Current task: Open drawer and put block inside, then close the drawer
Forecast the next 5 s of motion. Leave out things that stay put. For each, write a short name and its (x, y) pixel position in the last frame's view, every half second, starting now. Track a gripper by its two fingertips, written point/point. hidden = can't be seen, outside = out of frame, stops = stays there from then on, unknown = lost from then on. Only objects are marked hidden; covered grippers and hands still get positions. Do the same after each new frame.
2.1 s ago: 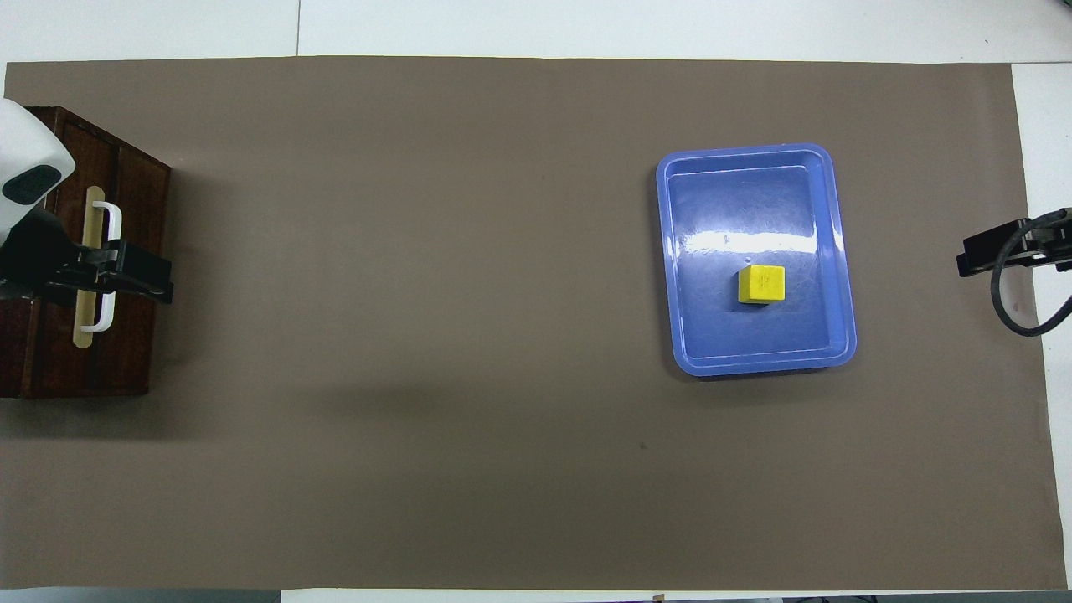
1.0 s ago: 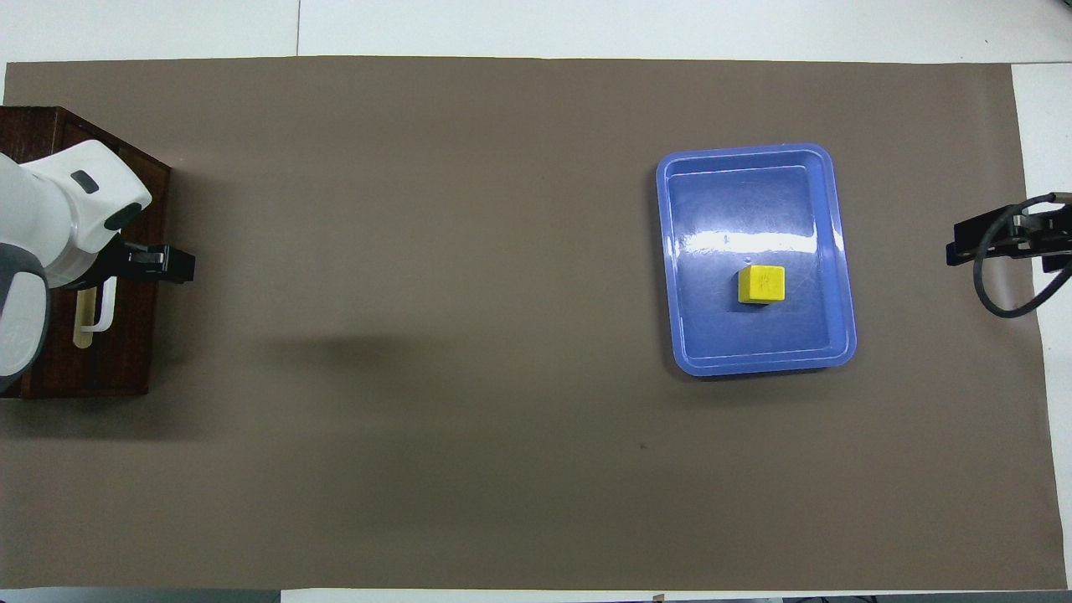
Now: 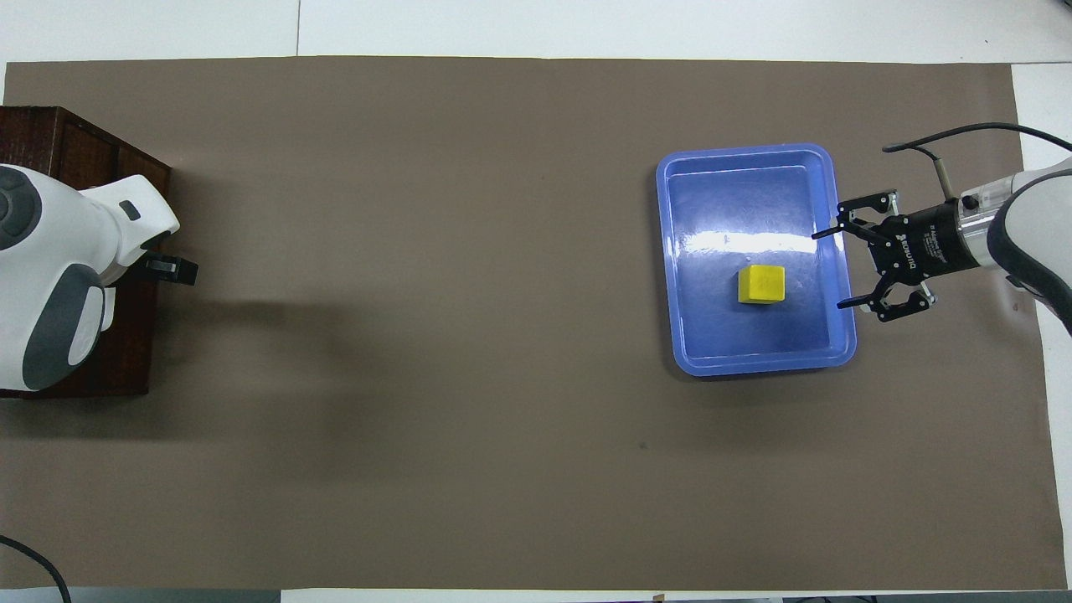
yellow block: (762, 283) (762, 283) (762, 283) (762, 283) (762, 283) (762, 282) (761, 266) (708, 224) (573, 219) (544, 219) (541, 219)
wooden drawer with white handle: (70, 261) (79, 260) (102, 257) (136, 253) stops
robot's left gripper: (173, 271)/(98, 258) (180, 271)/(106, 258) (244, 261)/(171, 256) (311, 265)/(241, 264) (309, 249)/(234, 256) (367, 236)/(291, 271) (426, 260)/(370, 327) (397, 233)/(375, 313) (449, 227)/(448, 299) (500, 189)/(509, 260) (524, 198)/(536, 268)
robot's right gripper: (839, 301)/(814, 239) (800, 308)/(785, 250) (785, 309)/(771, 251) (781, 314)/(768, 257) (775, 312)/(762, 255) (764, 300)/(757, 267) (767, 281)/(760, 247) (690, 236)/(680, 198) (563, 238)/(555, 197) (545, 242)/(540, 200) (544, 242)/(539, 201)

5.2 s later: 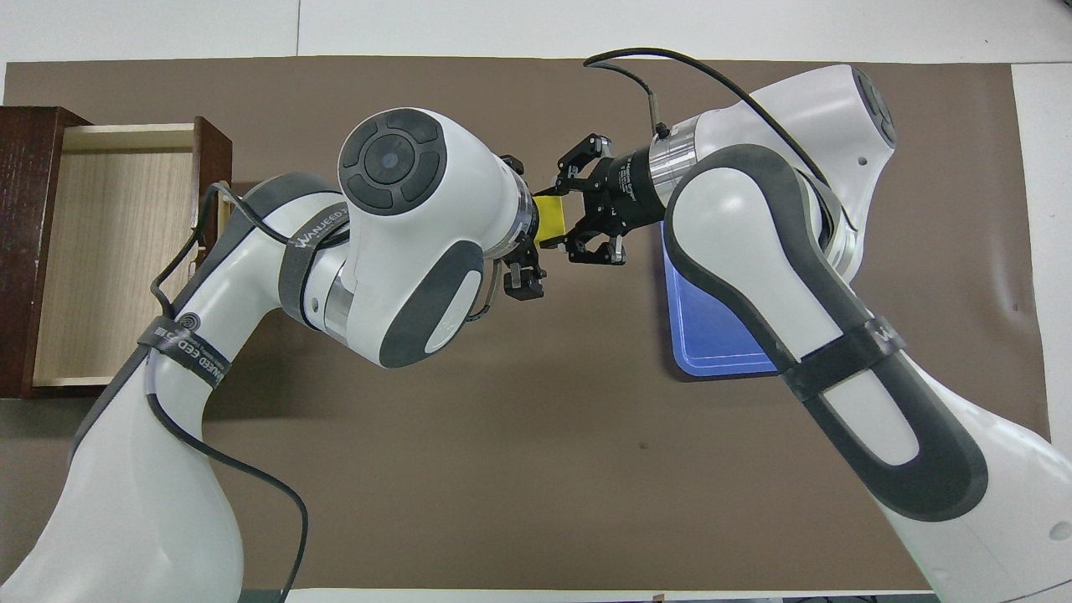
yellow block: (541, 219) (541, 220) (540, 225) (479, 220) (212, 189) (131, 237) (146, 270) (154, 280) (136, 280) hidden hidden
wooden drawer with white handle: (136, 253) (136, 253) (136, 253) (136, 253) (136, 253) (136, 253) (136, 253) (136, 253) (124, 255) (91, 259) (70, 261)
robot's left gripper: (523, 199)/(535, 268) (522, 209)/(530, 250) (522, 209)/(530, 250) (463, 204)/(469, 246) (200, 163)/(200, 211) (109, 212)/(107, 254) (148, 254)/(145, 305) (178, 187)/(172, 260) (214, 217)/(209, 282) (103, 219)/(85, 285) (101, 221)/(74, 286)
robot's right gripper: (544, 242)/(539, 201) (544, 249)/(538, 207) (545, 249)/(540, 203) (564, 249)/(558, 177) (711, 245)/(684, 173) (875, 263)/(809, 222) (1030, 252)/(942, 241) (1057, 286)/(968, 286) (1066, 279)/(974, 281) (1065, 269)/(973, 272) (1061, 268)/(969, 271)

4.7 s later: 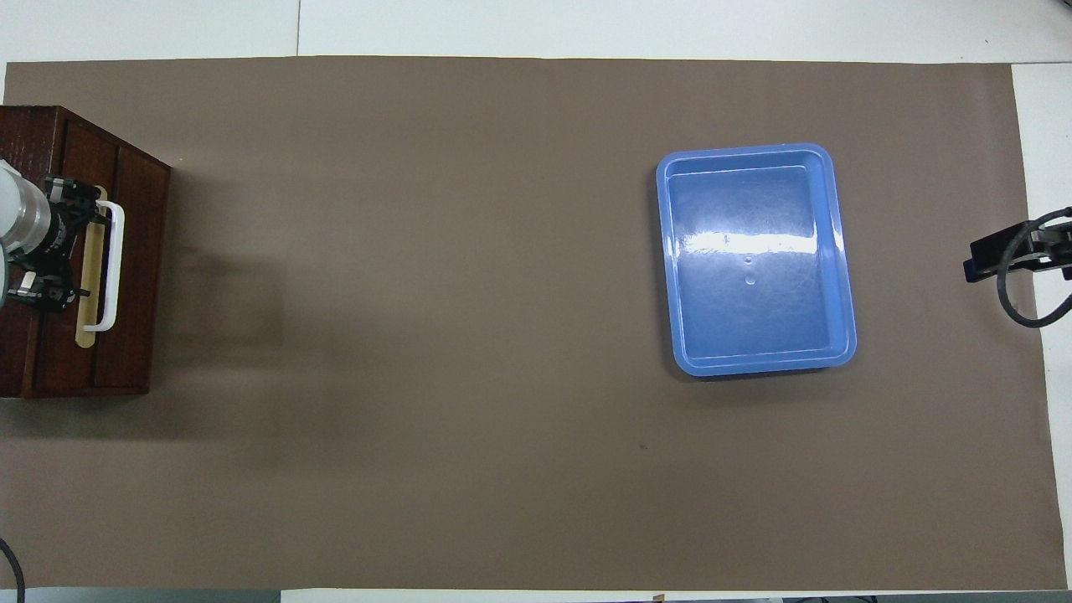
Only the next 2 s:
robot's left gripper: (95, 222)/(73, 288) (136, 218)/(101, 282) (140, 260)/(54, 303) (186, 286)/(98, 294) (162, 276)/(74, 282)

